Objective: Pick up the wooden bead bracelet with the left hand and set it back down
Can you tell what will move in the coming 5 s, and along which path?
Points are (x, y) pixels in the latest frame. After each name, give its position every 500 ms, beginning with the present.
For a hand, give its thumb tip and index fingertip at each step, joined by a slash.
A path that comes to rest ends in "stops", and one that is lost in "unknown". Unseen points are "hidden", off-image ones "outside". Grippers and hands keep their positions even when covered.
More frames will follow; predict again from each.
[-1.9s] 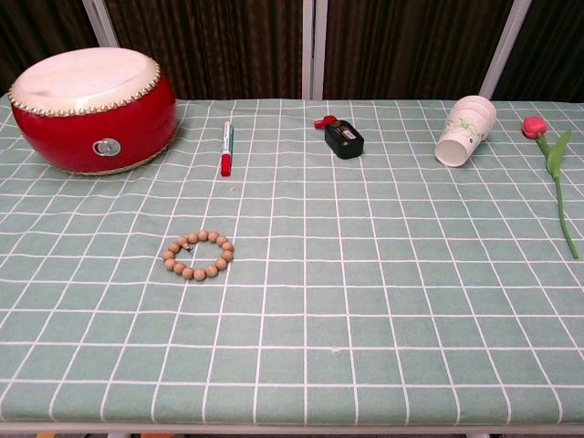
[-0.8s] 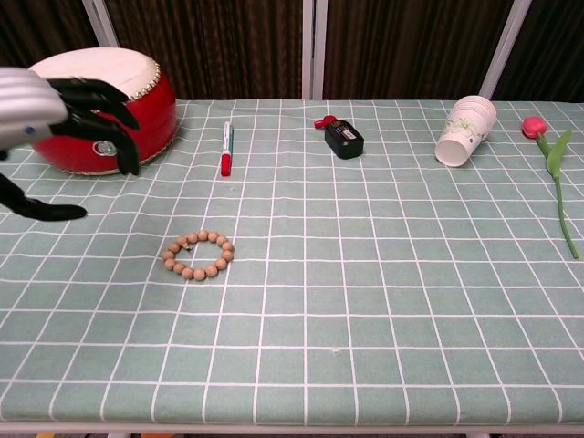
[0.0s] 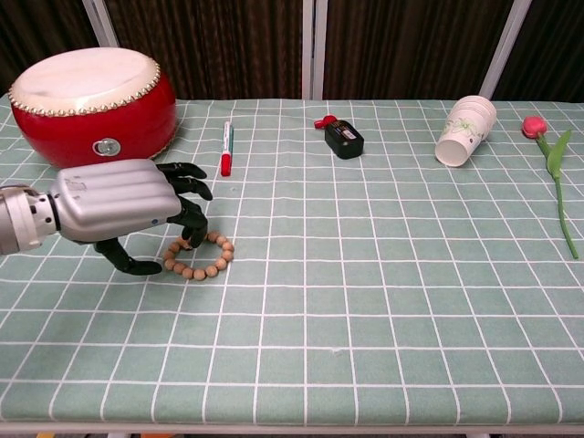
wooden bead bracelet: (198, 255) (198, 255) (190, 255) (191, 248) (182, 196) (173, 144) (175, 141) (170, 145) (153, 151) (147, 157) (132, 161)
five-fingered robot hand: (161, 268)/(194, 245) (168, 277)/(196, 256) (172, 277)/(185, 263) (180, 252)/(179, 241) (168, 177)/(171, 175) (152, 120)/(165, 123) (134, 85)/(170, 118) (151, 118)/(164, 123) (155, 127)/(159, 130) (155, 130)/(151, 134) (103, 71)/(140, 139)

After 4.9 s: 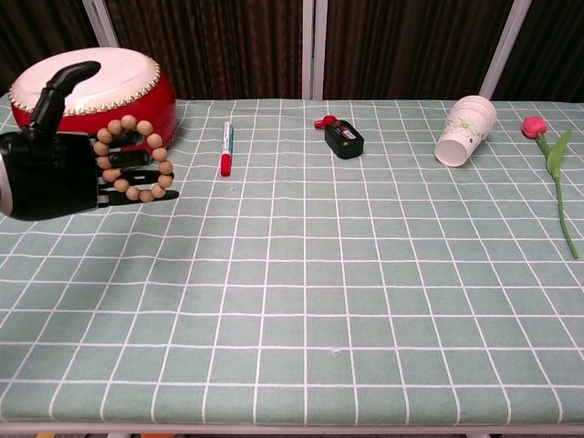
wooden bead bracelet: (134, 159) (125, 170) (118, 163) (116, 163) (120, 162) (130, 160) (146, 159) (153, 158) (156, 154) (153, 155) (146, 157)
five-fingered robot hand: (99, 66)/(141, 137) (123, 92)/(133, 148) (126, 103)/(125, 140) (126, 109)/(122, 141) (123, 113)/(126, 140) (125, 118)/(134, 139) (133, 124)/(145, 139) (140, 128)/(158, 141) (139, 122)/(171, 140) (133, 113)/(161, 138) (141, 121)/(148, 139)

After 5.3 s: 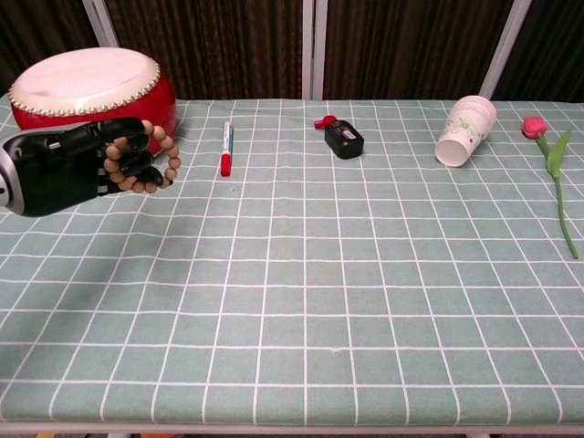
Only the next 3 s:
wooden bead bracelet: (142, 157) (139, 157) (141, 157) (151, 154) (151, 147) (162, 152) (191, 237)
five-fingered robot hand: (144, 128)/(146, 140) (137, 123)/(143, 138) (130, 120)/(142, 138) (134, 124)/(154, 135) (135, 122)/(167, 130) (148, 123)/(173, 151) (112, 151)/(127, 101)

